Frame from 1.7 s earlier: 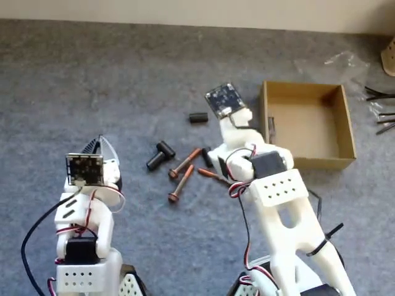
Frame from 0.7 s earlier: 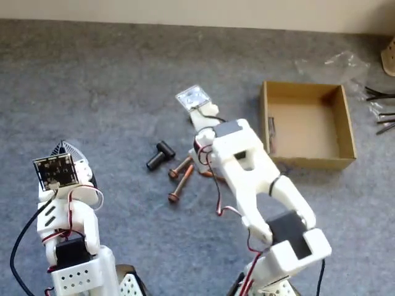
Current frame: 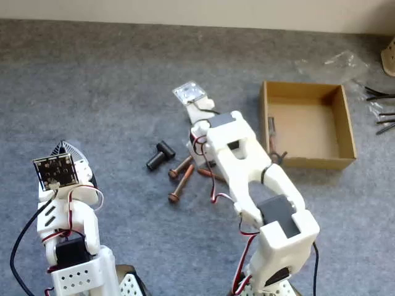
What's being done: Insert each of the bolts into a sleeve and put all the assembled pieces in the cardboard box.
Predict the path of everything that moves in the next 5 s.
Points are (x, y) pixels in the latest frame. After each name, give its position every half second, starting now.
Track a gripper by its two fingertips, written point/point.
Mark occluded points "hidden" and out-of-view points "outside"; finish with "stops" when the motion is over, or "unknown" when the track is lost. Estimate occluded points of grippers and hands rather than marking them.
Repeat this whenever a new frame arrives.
black sleeve: hidden hidden hidden hidden hidden hidden hidden hidden hidden (244, 153) (254, 159)
left gripper: (61, 141)/(64, 141) (61, 141)/(64, 141) (61, 141)/(64, 141) (61, 141)/(64, 141) (61, 141)/(64, 141) (61, 141)/(64, 141) (61, 141)/(64, 141) (69, 140)/(72, 139) (88, 142)/(92, 141) (106, 142)/(110, 142) (131, 139)/(135, 140)
right gripper: (199, 150)/(215, 143) (199, 153)/(215, 147) (200, 157)/(216, 151) (200, 159)/(216, 153) (202, 160)/(214, 154) (203, 158)/(212, 154) (205, 145)/(215, 140) (217, 130)/(227, 125) (230, 139)/(240, 134) (239, 155)/(251, 151) (249, 161)/(261, 158)

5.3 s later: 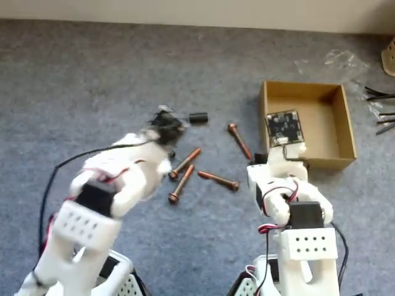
black sleeve: (261, 161) (270, 159) (269, 164) stops
copper bolt: (181, 184) (181, 184) (181, 184) (181, 184) (181, 184) (180, 183) (177, 175) (171, 168) (164, 163) (157, 158) (142, 144)
left gripper: (160, 139)/(164, 141) (180, 153)/(185, 156) (179, 158)/(189, 164) (174, 162)/(188, 170) (172, 178)/(186, 186) (174, 184)/(181, 189) (169, 173)/(173, 180) (165, 167)/(168, 171) (161, 164)/(165, 163) (157, 161)/(161, 154) (143, 150)/(148, 144)
right gripper: (256, 163)/(267, 160) (265, 161)/(276, 159) (264, 165)/(276, 163) stops

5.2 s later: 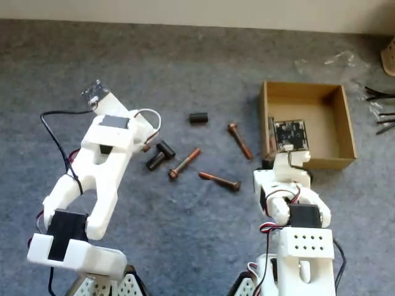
left gripper: (138, 146)/(143, 140) (138, 147)/(145, 141) (136, 146)/(149, 139) (131, 129)/(138, 143) (134, 124)/(136, 143) (133, 125)/(142, 140) (134, 129)/(144, 143) (139, 133)/(142, 151) (146, 137)/(145, 155) stops

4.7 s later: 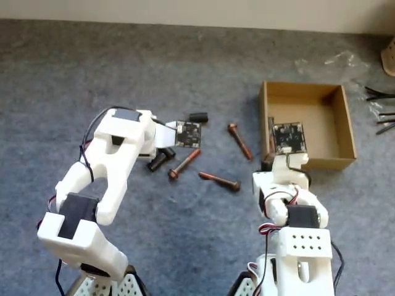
copper bolt: hidden (139, 142) (142, 142) (143, 141) (143, 141) hidden (148, 151) (148, 153) (149, 151) stops
left gripper: (151, 140)/(149, 157) (146, 138)/(145, 155) (149, 138)/(147, 151) (151, 139)/(149, 147) (150, 139)/(150, 146) (146, 139)/(153, 142) (145, 142)/(152, 143) (144, 143)/(152, 143) (145, 142)/(154, 143) stops

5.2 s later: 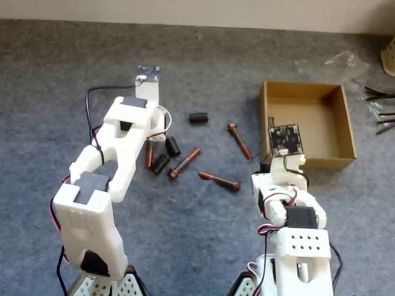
black sleeve: (266, 169) (262, 169) (256, 169) (256, 165) (251, 160) (234, 153) (210, 147) (203, 146) (201, 153) (200, 152) (197, 152)
copper bolt: (150, 150) (149, 145) (147, 138) hidden hidden hidden (113, 80) (129, 97) (194, 125) (175, 115) (173, 116)
left gripper: (147, 140)/(154, 141) (146, 135)/(154, 136) (145, 117)/(153, 119) (151, 93)/(159, 96) (164, 75)/(172, 79) (144, 72)/(154, 75) (102, 76)/(115, 78) (119, 93)/(133, 95) (186, 119)/(198, 124) (164, 108)/(177, 111) (161, 108)/(174, 111)
right gripper: (260, 171)/(272, 168) (256, 171)/(268, 168) (249, 171)/(263, 167) (248, 167)/(262, 164) (242, 161)/(257, 158) (225, 155)/(240, 150) (201, 148)/(217, 141) (194, 147)/(210, 141) (193, 153)/(207, 146) (192, 152)/(207, 146) (189, 153)/(205, 145)

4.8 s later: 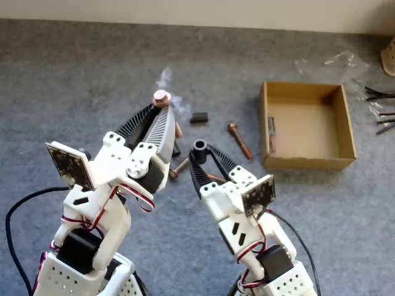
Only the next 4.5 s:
black sleeve: (200, 152) (194, 154) (193, 154) (186, 159) hidden (192, 156) (191, 157) hidden hidden (193, 155)
copper bolt: (169, 112) (180, 122) (181, 122) (179, 120) (186, 122) (189, 124) (191, 127) (192, 130) (193, 134) (193, 142)
left gripper: (155, 104)/(168, 106) (170, 114)/(183, 118) (171, 114)/(183, 117) (168, 110)/(182, 114) (177, 114)/(190, 118) (180, 115)/(193, 120) (183, 120)/(196, 124) (184, 123)/(197, 127) (186, 128)/(198, 132) (186, 133)/(207, 141)
right gripper: (191, 152)/(207, 145) (185, 155)/(201, 146) (185, 155)/(201, 147) (178, 161)/(194, 151) (176, 164)/(191, 153) (184, 157)/(199, 147) stops

